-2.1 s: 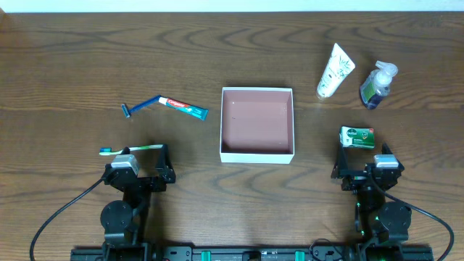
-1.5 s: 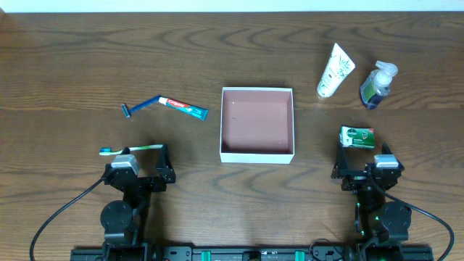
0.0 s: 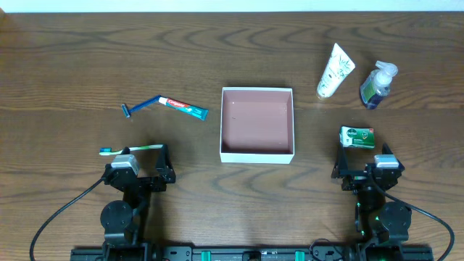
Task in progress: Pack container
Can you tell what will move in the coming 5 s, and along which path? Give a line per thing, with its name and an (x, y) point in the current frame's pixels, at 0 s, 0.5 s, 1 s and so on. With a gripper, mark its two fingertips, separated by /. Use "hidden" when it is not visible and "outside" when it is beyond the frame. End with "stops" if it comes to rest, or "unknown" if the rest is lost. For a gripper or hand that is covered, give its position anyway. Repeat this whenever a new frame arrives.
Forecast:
white lotion tube: (335, 71) (335, 71) (335, 71) (335, 71) (335, 71) (335, 71) (333, 72) (330, 72) (326, 74) (321, 75) (270, 88)
robot's right gripper: (342, 145)/(382, 145) (331, 148)/(371, 142) (332, 123)/(372, 114) (321, 75)/(359, 62) (323, 72)/(358, 56) (333, 68)/(358, 57) (340, 64)/(345, 61) (343, 61)/(343, 61) (349, 53)/(349, 53) (333, 54)/(333, 54) (274, 63)/(274, 63)

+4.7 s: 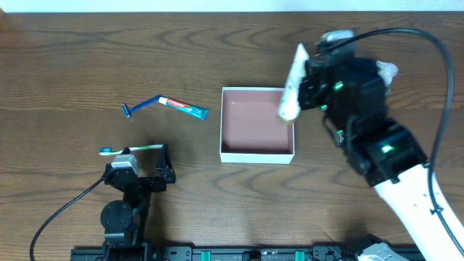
white lotion tube: (294, 84) (254, 90) (241, 93) (236, 90) (233, 88) (232, 88) (231, 88) (231, 88) hidden hidden hidden
robot's right gripper: (305, 62)/(305, 62) (257, 67)/(257, 67) (241, 70)/(241, 70) (232, 68)/(232, 68) (230, 66)/(230, 66) (229, 68)/(229, 68) (231, 67)/(231, 67) (231, 67)/(231, 67) (232, 64)/(232, 64) (227, 64)/(233, 63) (213, 70)/(228, 67)

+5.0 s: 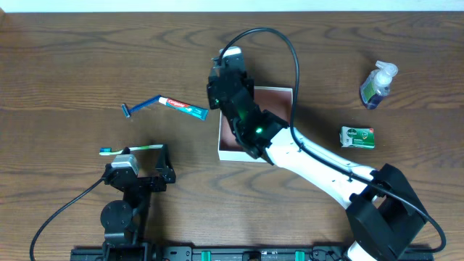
robot's right gripper: (213, 70)/(228, 67) (213, 72)/(230, 69) (221, 76)/(238, 74) (225, 80)/(234, 80) (228, 81)/(232, 81) (226, 80)/(234, 82) (216, 77)/(244, 82) (259, 58)/(304, 61) (342, 62)/(384, 75) (396, 67)/(433, 90) (376, 55)/(413, 65)

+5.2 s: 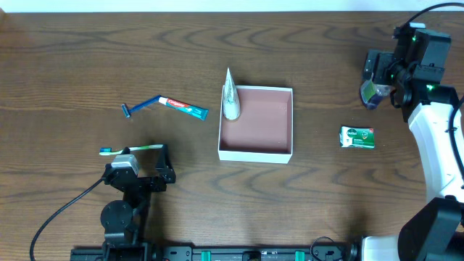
clear pump bottle with blue liquid: (378, 85) (378, 85) (374, 90) (369, 89) (356, 69) (288, 72) (257, 93) (252, 94) (248, 99) (250, 104) (251, 105)
robot's right gripper: (369, 57)/(408, 61) (367, 68)/(403, 68) (368, 70)/(390, 70) (375, 68)/(381, 68) (367, 49)/(372, 48) (285, 52)/(291, 49) (252, 72)/(257, 69) (247, 75)/(252, 72) (239, 79)/(243, 76) (230, 80)/(250, 68) (234, 77)/(254, 64)

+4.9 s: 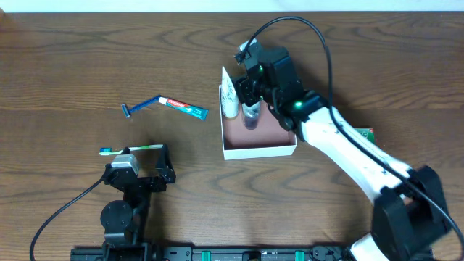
robot's right gripper: (231, 78)/(251, 66) (255, 101)/(266, 96) (262, 114)/(262, 114) (261, 122)/(261, 122) (258, 124)/(258, 124) (256, 115)/(256, 115) (261, 113)/(261, 113) (260, 104)/(260, 104) (262, 97)/(262, 97) (257, 97)/(257, 97) (266, 100)/(266, 100)

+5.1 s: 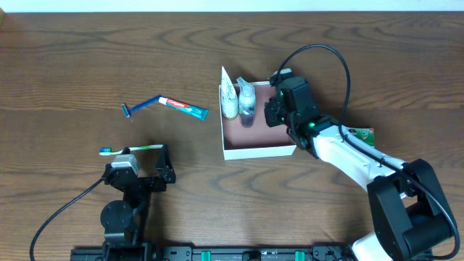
robot's right gripper: (271, 100)/(271, 100) (278, 104)/(278, 104) (283, 109)/(283, 109) (286, 111)/(286, 111) (278, 102)/(287, 102) (291, 104)/(297, 104) (299, 119)/(302, 119) (298, 124)/(298, 124) (300, 126)/(300, 126) (295, 123)/(302, 124) (311, 102)/(333, 107)

